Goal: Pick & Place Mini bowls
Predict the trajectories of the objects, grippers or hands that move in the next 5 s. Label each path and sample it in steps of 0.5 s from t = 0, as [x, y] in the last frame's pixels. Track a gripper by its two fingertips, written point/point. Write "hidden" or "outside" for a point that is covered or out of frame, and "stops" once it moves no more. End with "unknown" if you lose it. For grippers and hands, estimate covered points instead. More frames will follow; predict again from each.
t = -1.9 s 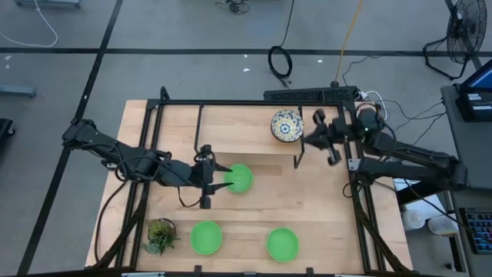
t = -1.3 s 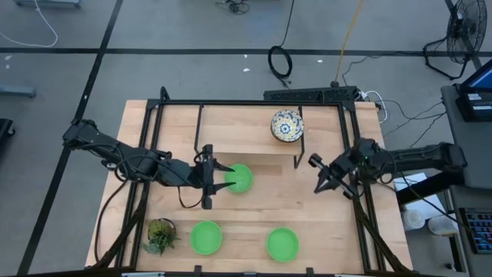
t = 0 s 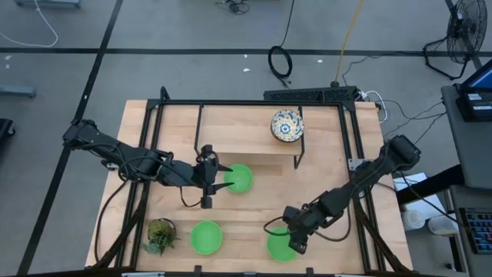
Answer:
green mini bowl: [282, 245] [290, 240] [294, 238] [294, 236] [293, 230] [292, 224] [291, 212] [287, 190] [284, 169] [280, 157] [270, 165]
robot's left gripper: [234, 171]/[234, 183] [236, 171]/[236, 182] [236, 171]/[236, 182] [236, 172]/[237, 183] [255, 190]/[255, 200] [263, 191]/[262, 203] [263, 190]/[263, 199] [261, 181]/[262, 192] [261, 158]/[268, 175] [264, 148]/[271, 162] [262, 154]/[262, 154]
robot's right gripper: [292, 243]/[295, 235] [294, 242]/[298, 235] [302, 233]/[306, 225] [308, 232]/[313, 225] [308, 229]/[308, 228] [306, 227]/[306, 227] [300, 190]/[300, 190] [299, 168]/[299, 168] [295, 151]/[295, 151] [291, 154]/[291, 154] [279, 173]/[279, 172]

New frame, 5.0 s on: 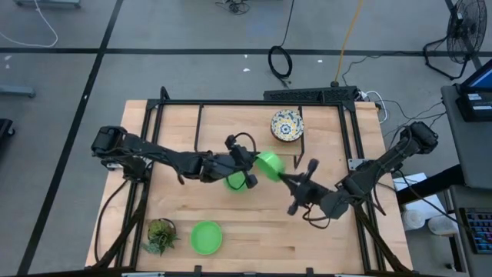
green mini bowl: [270, 165] [233, 125] [226, 128] [220, 128] stops
robot's left gripper: [262, 154]/[262, 154] [227, 118]/[227, 119] [216, 122]/[216, 122] [207, 127]/[207, 127] [205, 124]/[206, 124] [202, 117]/[204, 118] [216, 141]/[221, 147] [207, 208]/[210, 218] [195, 218]/[199, 225] [198, 220]/[203, 227] [195, 222]/[200, 229]
robot's right gripper: [279, 173]/[279, 172] [279, 207]/[279, 206] [286, 212]/[286, 212] [291, 218]/[291, 218] stops

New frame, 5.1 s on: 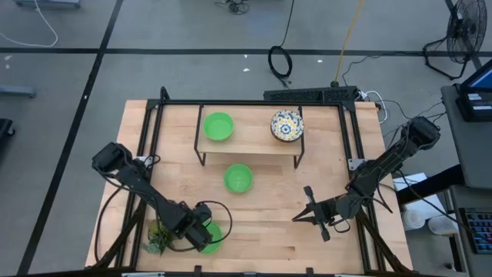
green mini bowl: [206, 238] [206, 238] [206, 238] [206, 238] [212, 233] [229, 217] [214, 135] [204, 90] [211, 100] [218, 109] [221, 116]
robot's left gripper: [194, 223]/[199, 230] [195, 222]/[198, 229] [196, 221]/[199, 229] [196, 223]/[198, 228] [200, 223]/[200, 223] [224, 210]/[225, 210] [212, 129]/[212, 129] [204, 81]/[204, 81] [202, 99]/[203, 99] [207, 107]/[207, 107] [209, 114]/[209, 115]

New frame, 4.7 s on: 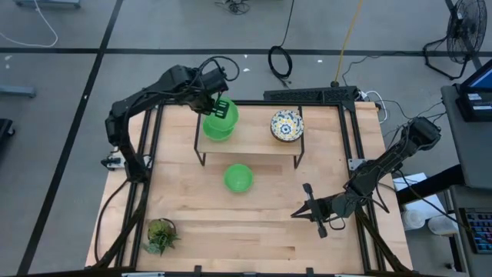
green mini bowl: [221, 113] [221, 117] [222, 122] [222, 125] [221, 125] [221, 125] [221, 123] [221, 125] stops
robot's left gripper: [208, 110]/[208, 110] [208, 117]/[208, 117] [207, 120]/[208, 120] [207, 120]/[208, 120] [207, 120]/[208, 120] [207, 119]/[207, 119] [206, 117]/[206, 118] [207, 119]/[207, 119] [204, 118]/[210, 121] [203, 119]/[211, 124] [218, 161]/[222, 171]

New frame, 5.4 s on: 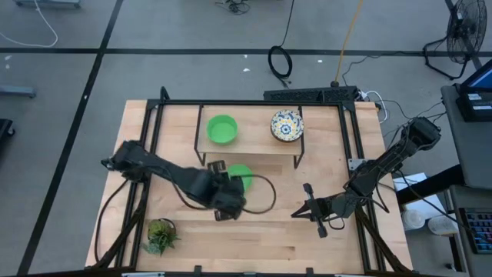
green mini bowl: [238, 178] [238, 178] [238, 177] [237, 178] [237, 189] [236, 193] [236, 194] [237, 195] [231, 195] [219, 196] [220, 196]
robot's left gripper: [228, 182]/[229, 193] [235, 190]/[236, 200] [240, 186]/[240, 196] [236, 187]/[237, 196] [237, 202]/[237, 211] [238, 197]/[239, 208] [220, 182]/[225, 189] [223, 184]/[229, 191] [216, 188]/[223, 193] [203, 190]/[211, 195] [203, 191]/[211, 196]

